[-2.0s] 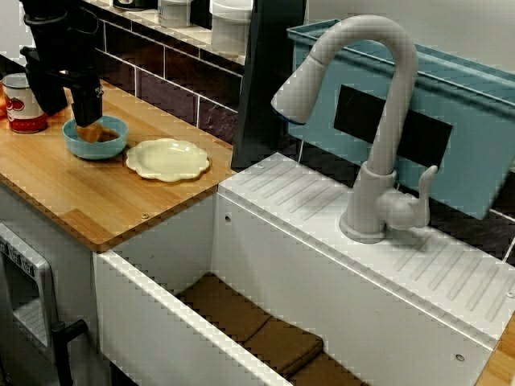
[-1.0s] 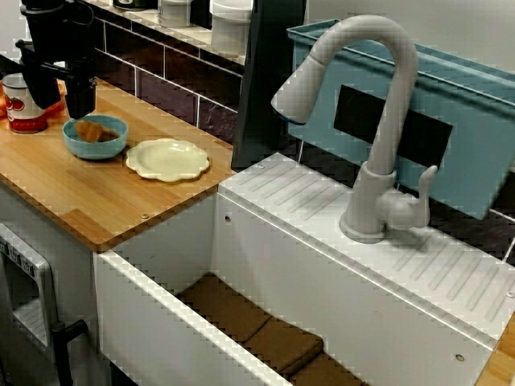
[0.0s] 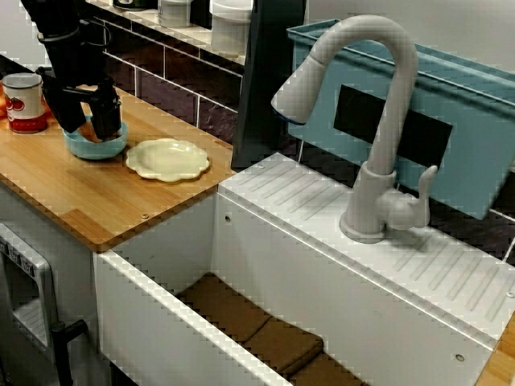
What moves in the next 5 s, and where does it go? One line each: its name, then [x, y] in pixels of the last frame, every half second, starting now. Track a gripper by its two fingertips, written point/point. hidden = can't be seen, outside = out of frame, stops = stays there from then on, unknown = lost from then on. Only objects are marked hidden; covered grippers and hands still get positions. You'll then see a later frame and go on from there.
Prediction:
blue bowl: [96, 138] [96, 138] [97, 138] [100, 139] [101, 140] [100, 136] [101, 129] [101, 126] [93, 125] [85, 126] [93, 139]
toy chicken drumstick: [94, 133] [96, 133] [97, 133] [99, 134] [100, 133] [102, 129] [102, 120] [100, 115] [91, 115] [85, 118] [95, 134]
black robot gripper: [74, 129]/[108, 138] [79, 120]/[113, 127] [82, 121]/[116, 131] [84, 135]/[113, 148] [85, 129]/[109, 147] [85, 124]/[101, 140] [82, 127]/[103, 141] [84, 127]/[106, 139] [79, 128]/[99, 140] [74, 115]/[92, 122] [77, 84]/[93, 86]

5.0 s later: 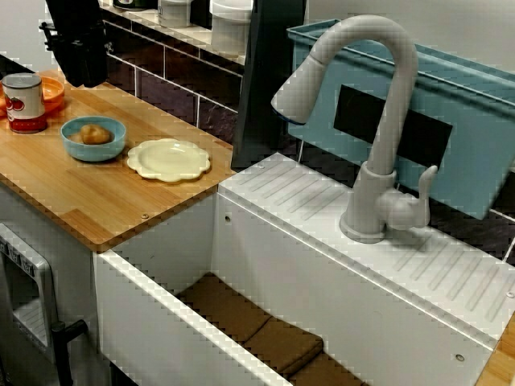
blue bowl: [93, 139] [93, 139] [93, 139] [93, 139] [93, 139] [93, 139] [93, 139] [92, 139] [83, 139] [81, 141] [87, 134]
toy chicken drumstick: [95, 134] [97, 134] [97, 134] [97, 134] [97, 134] [97, 134] [97, 134] [94, 134] [83, 134] [78, 136] [84, 128]
tomato can: [25, 103] [25, 103] [25, 103] [25, 103] [25, 103] [25, 103] [24, 103] [23, 103] [19, 102] [13, 104] [11, 104]
black robot gripper: [77, 84]/[93, 86] [71, 87]/[90, 90] [51, 92]/[81, 99] [37, 94]/[68, 104] [40, 106]/[72, 116] [41, 113]/[74, 124] [42, 117]/[73, 129] [43, 121]/[72, 133] [50, 126]/[64, 132] [50, 125]/[63, 130] [57, 119]/[68, 123]

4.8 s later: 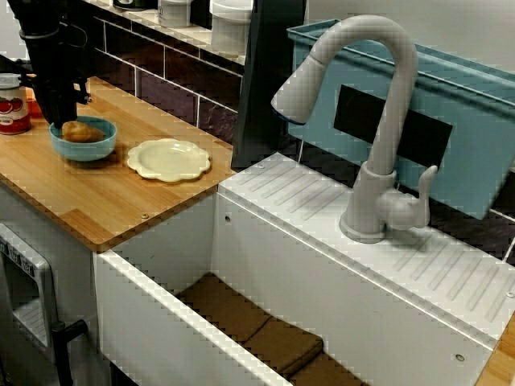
blue bowl: [84, 138] [92, 128] [99, 112] [98, 115] [93, 135] [90, 154] [96, 162] [99, 176] [97, 182] stops
toy chicken drumstick: [80, 133] [88, 121] [96, 105] [95, 109] [89, 131] [86, 150] [92, 161] [96, 174] [94, 179] stops
black robot gripper: [53, 123]/[65, 128] [62, 112]/[73, 117] [69, 96]/[80, 101] [67, 97]/[79, 102] [64, 115]/[76, 121] [62, 132]/[74, 138] [68, 141]/[80, 147] [72, 153]/[84, 160] [67, 162]/[82, 169] [51, 138]/[72, 146] [35, 113]/[62, 123]

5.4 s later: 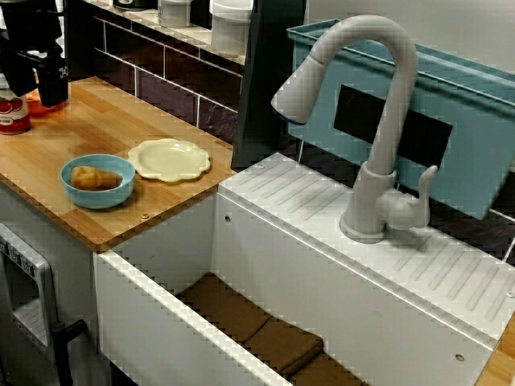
tomato can: [11, 104] [11, 104] [11, 104] [11, 104] [11, 104] [11, 104] [17, 103] [36, 103] [63, 105] stops
black robot gripper: [22, 94]/[54, 105] [13, 90]/[37, 101] [4, 86]/[20, 97] [0, 87]/[9, 98] [0, 92]/[1, 103] [0, 99]/[0, 110] [0, 101]/[7, 111] [7, 98]/[30, 107] [31, 96]/[55, 101] [14, 94]/[39, 98] [0, 83]/[13, 87]

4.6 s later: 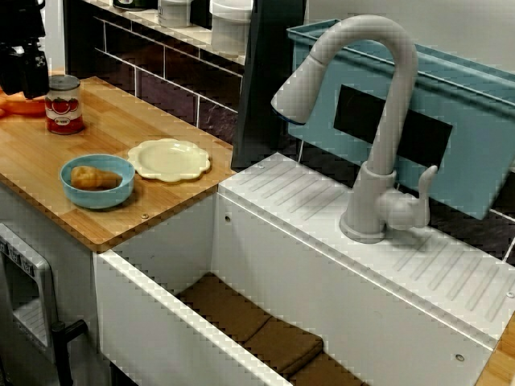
tomato can: [63, 105] [63, 105] [63, 105] [63, 105] [63, 105] [63, 105] [63, 105] [63, 105] [63, 105] [66, 105] [76, 108]
black robot gripper: [11, 93]/[36, 97] [0, 83]/[13, 88] [0, 85]/[14, 91] [0, 87]/[14, 94] [0, 86]/[16, 95] [0, 91]/[19, 100] [0, 88]/[22, 96] [0, 83]/[25, 88] [0, 80]/[29, 84] [2, 82]/[36, 86] [10, 96]/[43, 101]

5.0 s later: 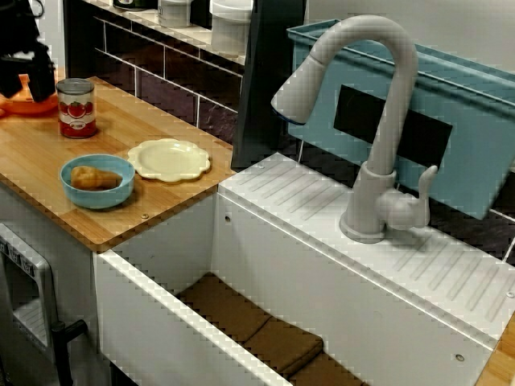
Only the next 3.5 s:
tomato can: [76, 108] [85, 109] [87, 109] [87, 109] [88, 110] [91, 111] [106, 118] [121, 125]
black robot gripper: [10, 96]/[43, 101] [26, 105]/[60, 111] [15, 92]/[48, 96] [14, 95]/[48, 100] [19, 98]/[54, 103] [32, 99]/[66, 104] [45, 107]/[78, 111] [57, 116]/[91, 121]

